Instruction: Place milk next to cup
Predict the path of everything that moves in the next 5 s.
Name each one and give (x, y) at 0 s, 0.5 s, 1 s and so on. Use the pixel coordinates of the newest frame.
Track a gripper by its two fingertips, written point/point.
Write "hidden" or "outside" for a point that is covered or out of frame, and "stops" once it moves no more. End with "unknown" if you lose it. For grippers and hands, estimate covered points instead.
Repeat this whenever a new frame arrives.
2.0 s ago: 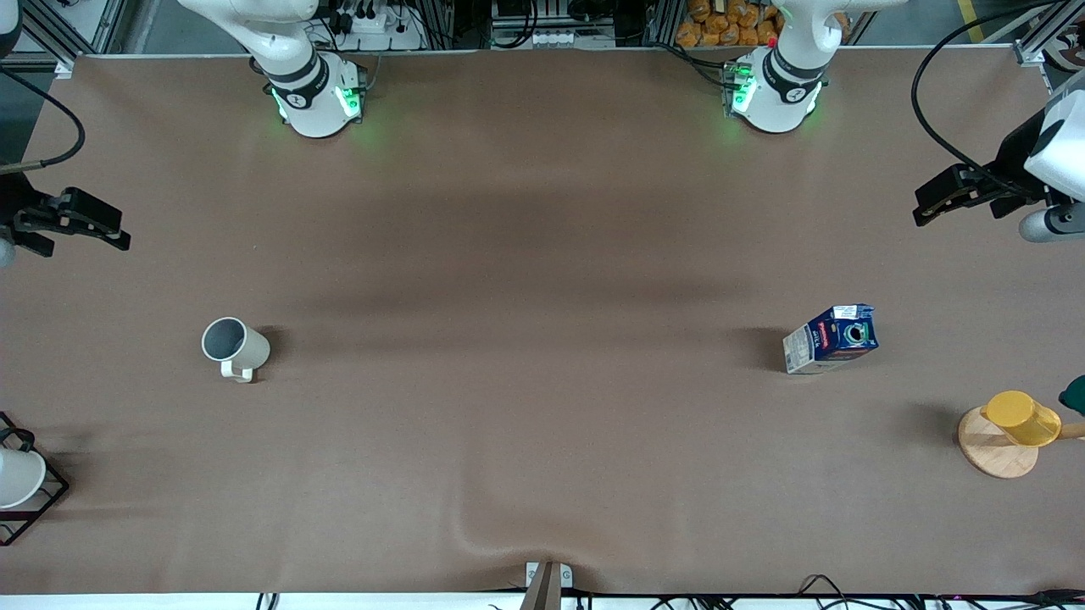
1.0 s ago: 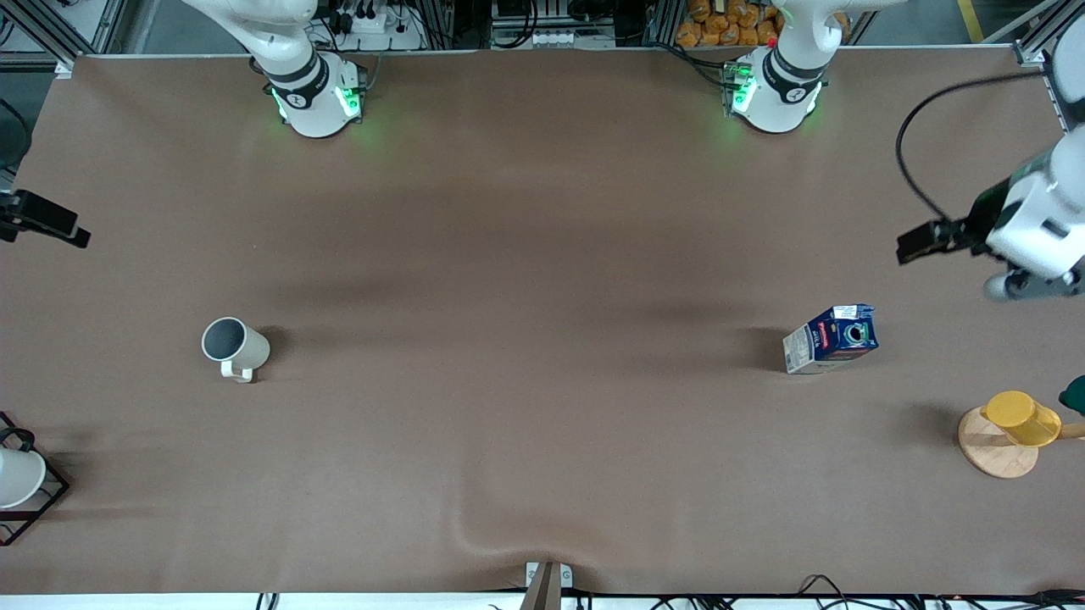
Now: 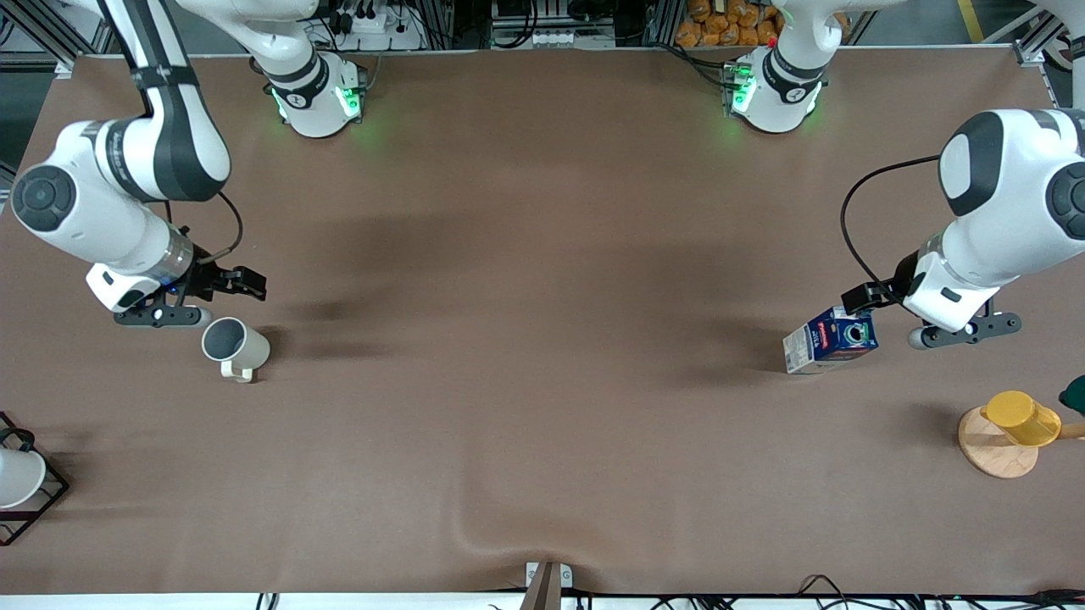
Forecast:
grey mug: (236, 347) (236, 347) (236, 348) (261, 346) (340, 327) (422, 299) (449, 286) (486, 269) (510, 273) stops
blue and white milk carton: (831, 339) (831, 339) (831, 339) (830, 339) (829, 341) (830, 338) (824, 327) (803, 314) (774, 303) (739, 295) (704, 288)
robot's left gripper: (849, 311)/(902, 300) (844, 324)/(895, 313) (836, 338)/(885, 328) (829, 342)/(878, 332) (835, 342)/(863, 336) (836, 341)/(862, 336) (837, 330)/(865, 326) (807, 315)/(835, 310) (769, 303)/(798, 295) (736, 292)/(765, 285) (705, 280)/(733, 272)
robot's right gripper: (211, 296)/(260, 296) (222, 330)/(268, 330) (241, 343)/(260, 342) (245, 340)/(247, 340) (357, 319)/(359, 318) (439, 285)/(441, 285) (448, 284)/(450, 284) (501, 251)/(503, 251) (525, 277)/(527, 277) (518, 277)/(520, 277) (506, 279)/(530, 281)

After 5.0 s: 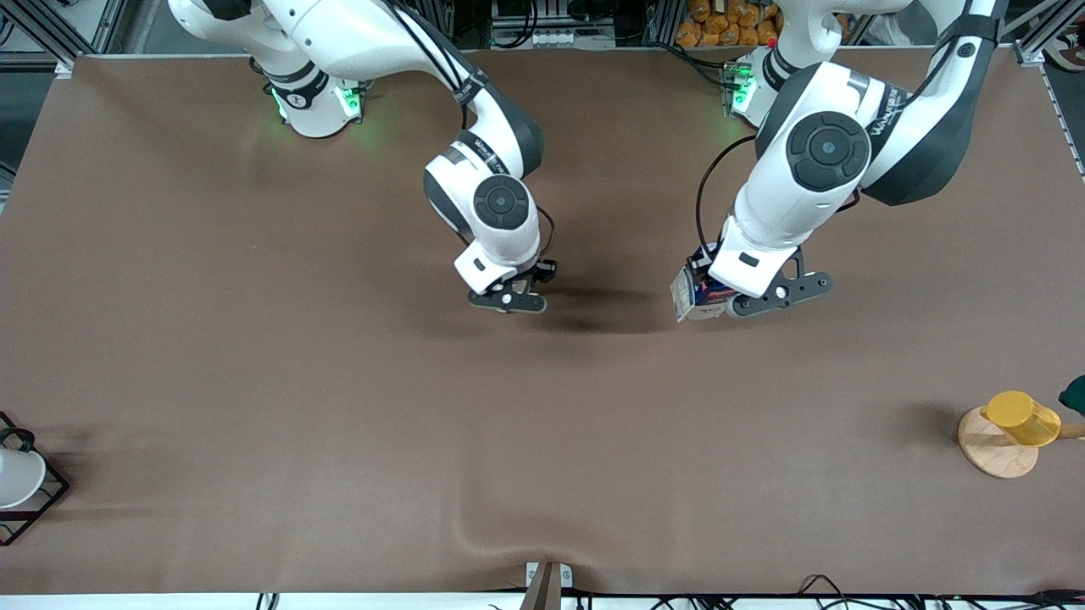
blue and white milk carton: (704, 288) (662, 270) (578, 211) (532, 195) (515, 208) (512, 220) (512, 225) stops
robot's left gripper: (704, 280)/(733, 272) (657, 257)/(686, 249) (559, 191)/(587, 186) (508, 174)/(534, 172) (490, 191)/(515, 188) (492, 204)/(517, 202) (489, 212)/(514, 210) (493, 220)/(519, 217) (480, 220)/(526, 213) (495, 218)/(548, 207) (650, 262)/(711, 239)
robot's right gripper: (505, 278)/(529, 281) (430, 260)/(484, 265) (319, 296)/(377, 299) (257, 282)/(319, 286) (144, 270)/(211, 274) (21, 252)/(89, 252) (23, 228)/(93, 228) (27, 226)/(97, 225) (22, 226)/(93, 226) stops

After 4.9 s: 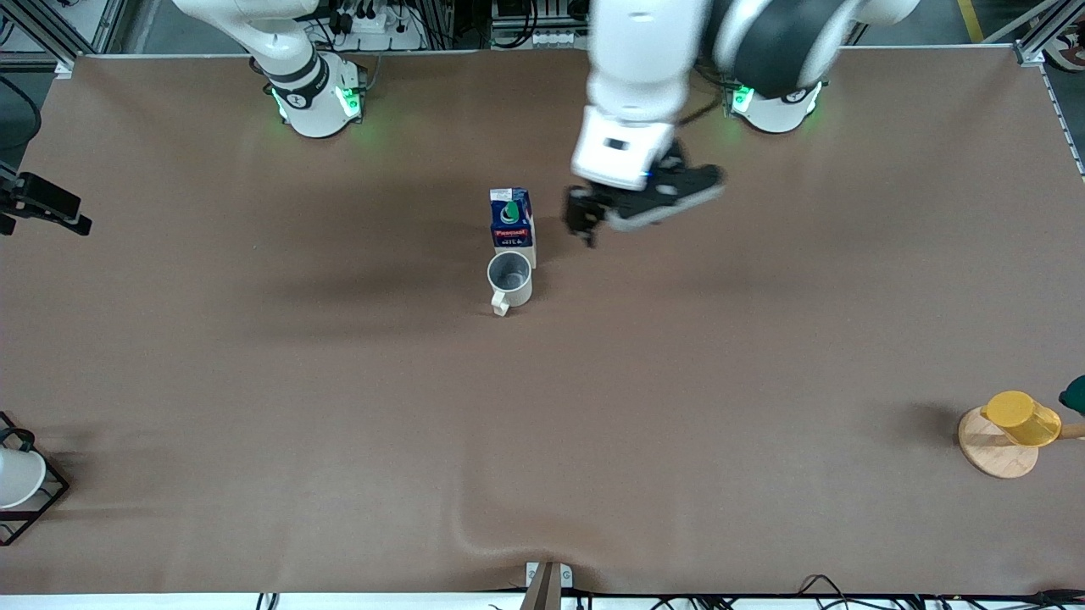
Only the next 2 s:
robot's left gripper: (591, 243)/(650, 221) (771, 291)/(838, 273) (880, 277)/(951, 263) (927, 253)/(998, 242) (935, 225)/(1006, 211)

